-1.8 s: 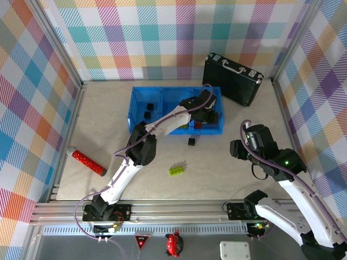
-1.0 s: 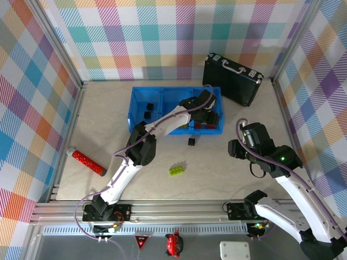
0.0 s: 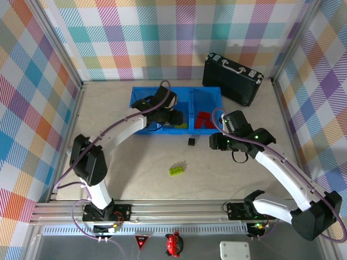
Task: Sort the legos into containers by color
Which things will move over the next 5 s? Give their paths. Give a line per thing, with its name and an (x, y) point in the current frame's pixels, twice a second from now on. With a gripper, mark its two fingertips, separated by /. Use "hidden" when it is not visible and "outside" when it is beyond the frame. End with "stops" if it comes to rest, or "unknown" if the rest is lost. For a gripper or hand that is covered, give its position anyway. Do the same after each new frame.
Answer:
robot's left gripper: (172, 120)/(180, 120) (144, 125)/(152, 124) (128, 132)/(137, 131) (127, 135)/(136, 135) (126, 134)/(134, 134) (124, 134)/(133, 133) (124, 134)/(132, 133) (123, 134)/(132, 133) stops
robot's right gripper: (212, 142)/(221, 141) (198, 147)/(208, 146) (190, 143)/(200, 143) (185, 138)/(194, 138) (186, 138)/(195, 138) (188, 140)/(196, 141) (189, 141)/(195, 141) (182, 141)/(189, 141) (161, 129)/(167, 128) (146, 121)/(152, 120) (141, 120)/(147, 118)

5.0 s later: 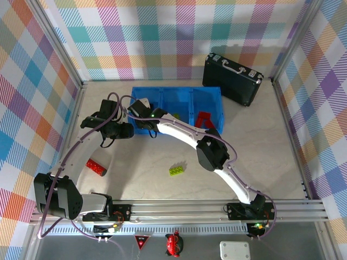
lime green lego brick: (176, 171) (176, 171) (176, 171) (176, 171) (176, 171) (176, 171) (176, 171) (176, 171) (176, 171) (176, 171) (172, 162)
robot's left gripper: (121, 132)/(130, 132) (119, 132)/(128, 131) (117, 132)/(126, 131) (119, 132)/(128, 131) (124, 127)/(132, 127) (125, 124)/(133, 126) stops
robot's right gripper: (141, 120)/(147, 118) (145, 122)/(151, 120) (145, 122)/(152, 120) (145, 122)/(154, 119) (160, 136)/(169, 131) (169, 162)/(174, 153) (179, 174)/(178, 161) (178, 176)/(174, 164) (177, 175)/(175, 167) (177, 174)/(176, 168) (173, 167)/(173, 161)

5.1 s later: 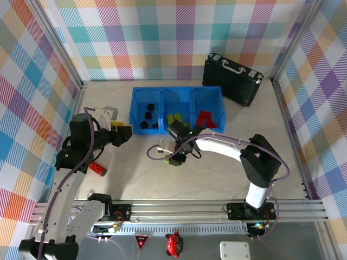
lime green lego brick: (171, 159) hidden hidden hidden hidden hidden hidden hidden (183, 111) stops
robot's left gripper: (123, 124)/(131, 126) (122, 124)/(131, 126) (122, 124)/(131, 126) (122, 124)/(131, 126) (122, 124)/(131, 126) (122, 124)/(131, 126) (120, 123)/(130, 126) (114, 124)/(132, 126) (106, 126)/(125, 122) (95, 136)/(114, 128) (97, 140)/(116, 135)
robot's right gripper: (171, 162)/(172, 157) (169, 135)/(173, 132) (171, 113)/(176, 111) (176, 106)/(181, 104) (179, 109)/(183, 107) (178, 109)/(185, 107) (175, 110)/(185, 107) (176, 113)/(195, 109) (204, 118)/(224, 115) (235, 127)/(255, 129) (234, 128)/(252, 129)

